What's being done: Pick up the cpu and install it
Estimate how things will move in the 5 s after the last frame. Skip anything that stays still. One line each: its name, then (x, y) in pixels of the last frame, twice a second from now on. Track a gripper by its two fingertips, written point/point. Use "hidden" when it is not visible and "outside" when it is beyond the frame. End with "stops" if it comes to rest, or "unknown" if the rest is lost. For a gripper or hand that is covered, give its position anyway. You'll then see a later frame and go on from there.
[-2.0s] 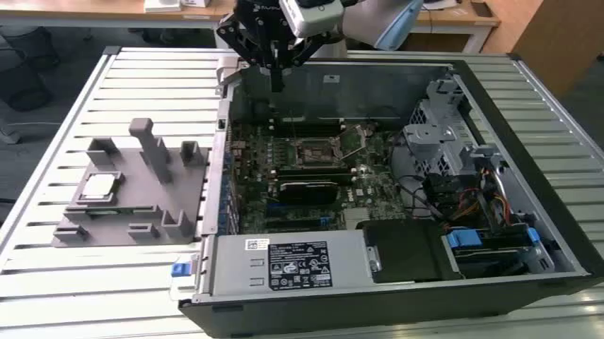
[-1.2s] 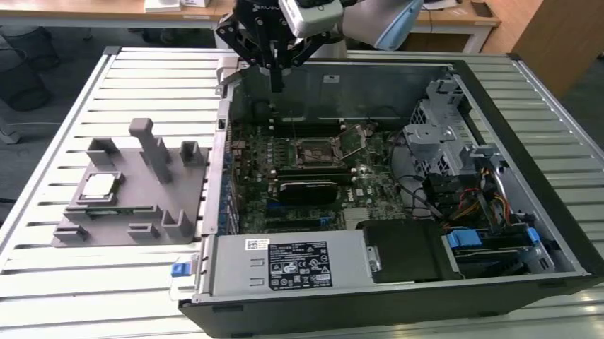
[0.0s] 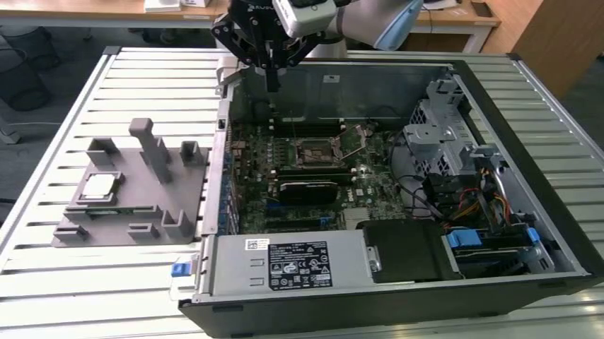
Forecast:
gripper: (273, 92)/(273, 92) (271, 92)/(271, 92) (269, 92)/(268, 92) (267, 92)/(266, 92) (266, 92)/(265, 92) (265, 92)/(264, 92) (263, 92)/(263, 92) (261, 92)/(261, 92) stops

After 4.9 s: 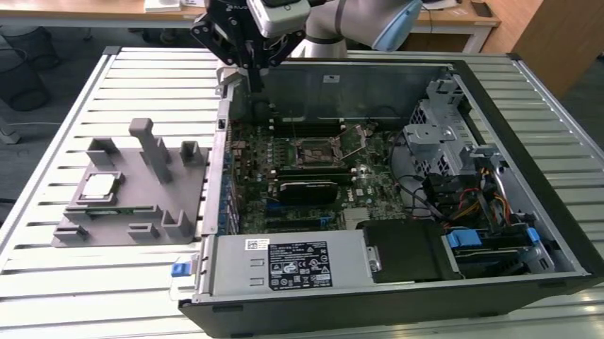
gripper: (257, 93)/(257, 93) (256, 93)/(255, 93) (255, 93)/(254, 93) (253, 93)/(253, 93) (251, 93)/(251, 93) (250, 93)/(249, 93) (248, 93)/(247, 93) (246, 93)/(245, 93) stops

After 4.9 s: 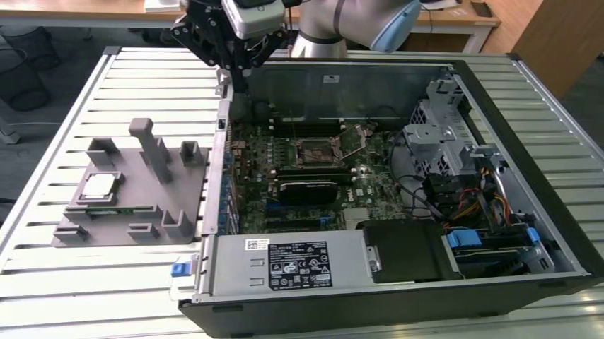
gripper: (241, 93)/(241, 93) (240, 93)/(240, 93) (239, 93)/(238, 93) (237, 94)/(236, 94) (236, 94)/(235, 94) (234, 94)/(233, 94) (232, 94)/(232, 94) (231, 94)/(230, 94) (229, 94)/(228, 94) stops

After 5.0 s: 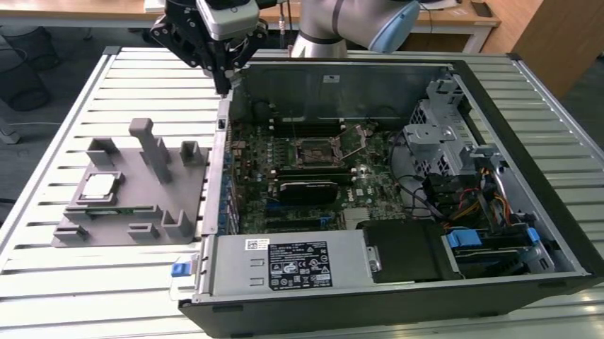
gripper: (225, 94)/(225, 94) (224, 94)/(223, 94) (222, 94)/(221, 94) (220, 94)/(220, 94) (218, 94)/(218, 94) (216, 95)/(216, 95) (215, 95)/(214, 95) (213, 95)/(213, 95) stops

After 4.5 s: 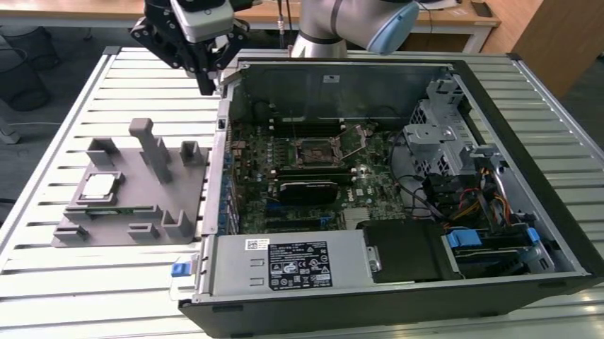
gripper: (210, 95)/(209, 95) (209, 96)/(208, 96) (207, 96)/(207, 96) (205, 96)/(205, 96) (204, 96)/(203, 96) (202, 96)/(201, 96) (200, 96)/(199, 96) (198, 96)/(198, 96) (196, 97)/(196, 97) (194, 97)/(193, 97) (189, 97)/(188, 97)

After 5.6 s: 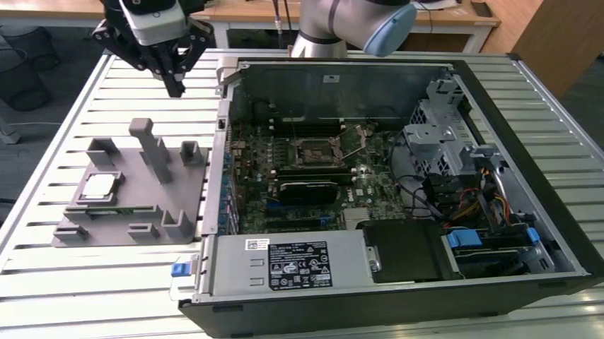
gripper: (178, 97)/(178, 97) (172, 98)/(172, 98) (168, 98)/(167, 98) (164, 98)/(163, 98) (161, 98)/(160, 98) (151, 99)/(150, 99) (148, 99)/(148, 99) (145, 100)/(144, 100) (138, 100)/(138, 100) (132, 101)/(131, 101) (125, 102)/(125, 102)

